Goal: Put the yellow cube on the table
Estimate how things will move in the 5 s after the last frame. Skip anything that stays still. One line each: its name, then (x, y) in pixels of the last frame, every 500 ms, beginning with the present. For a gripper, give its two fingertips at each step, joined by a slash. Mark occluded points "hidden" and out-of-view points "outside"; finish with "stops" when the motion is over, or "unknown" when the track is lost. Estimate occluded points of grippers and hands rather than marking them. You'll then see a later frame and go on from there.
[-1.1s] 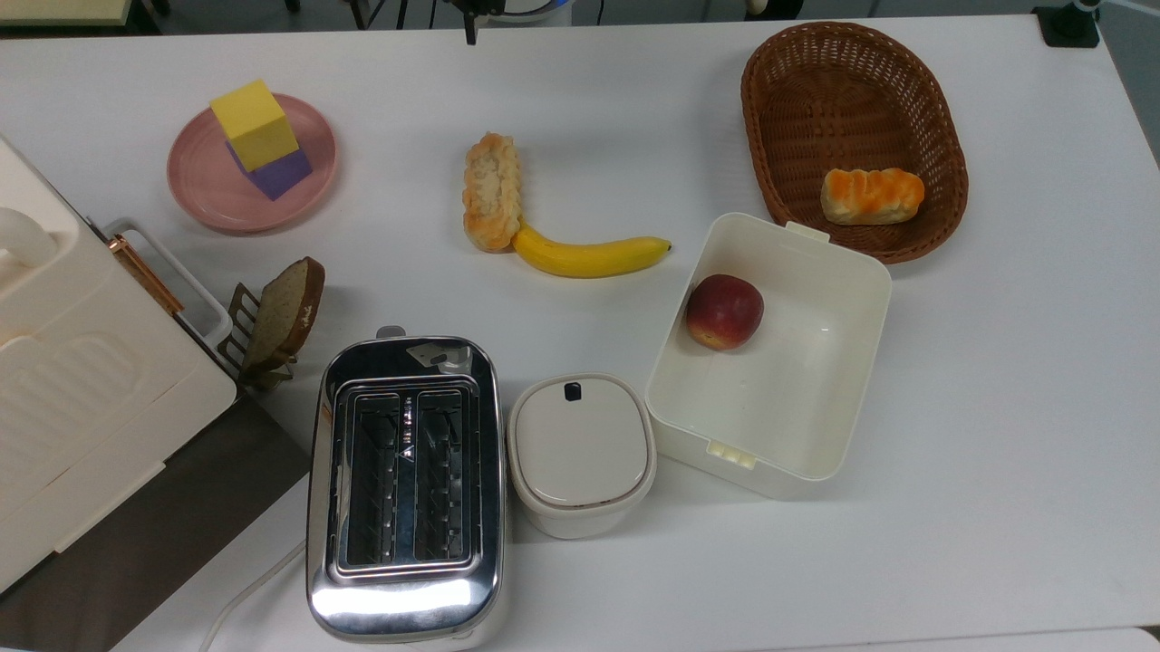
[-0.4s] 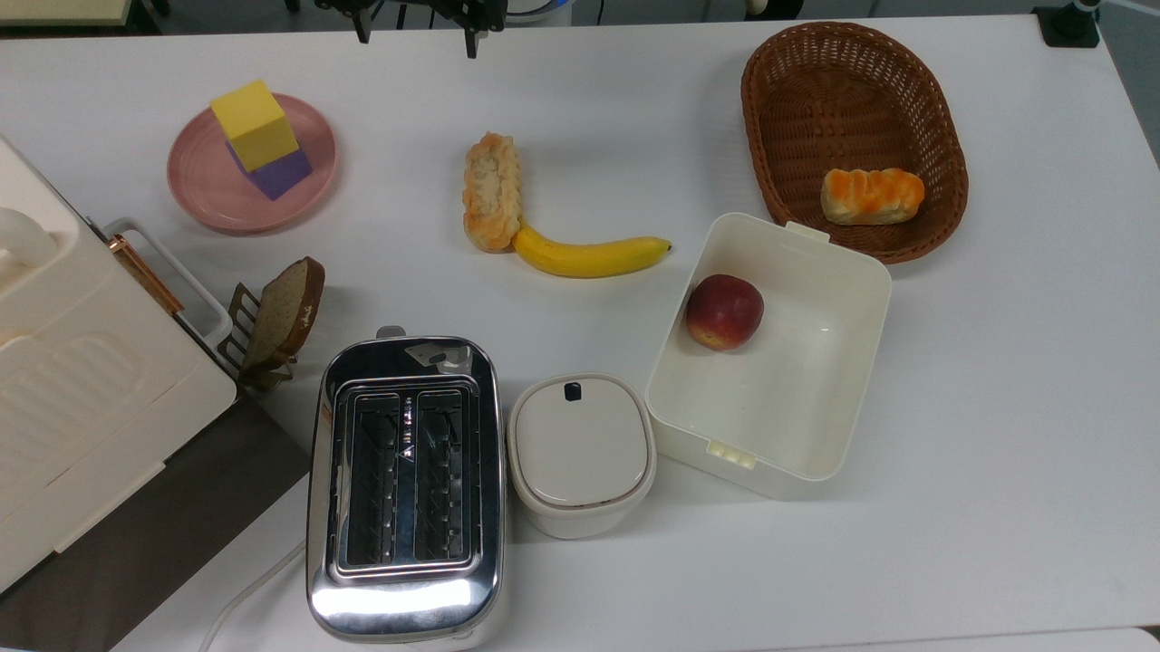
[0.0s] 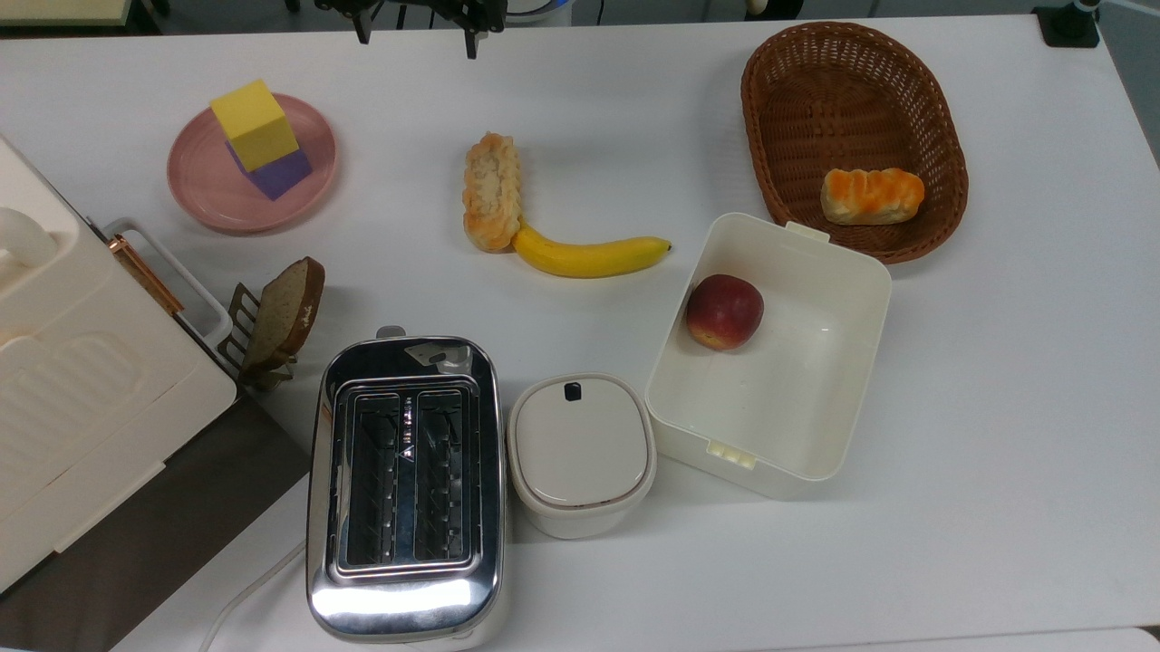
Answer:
yellow cube: (254, 123) (254, 123) (254, 123) (254, 123) (254, 123) (254, 123) (254, 123) (254, 123) (254, 122) (289, 119) (453, 119)
gripper: (371, 34)/(469, 47) (381, 43)/(477, 55) (397, 67)/(492, 76) (412, 93)/(503, 101) (422, 124)/(509, 131) (368, 109)/(458, 108) (223, 81)/(312, 66) (194, 103)/(274, 82) (213, 134)/(288, 112) (237, 117)/(289, 105) (435, 118)/(488, 110)

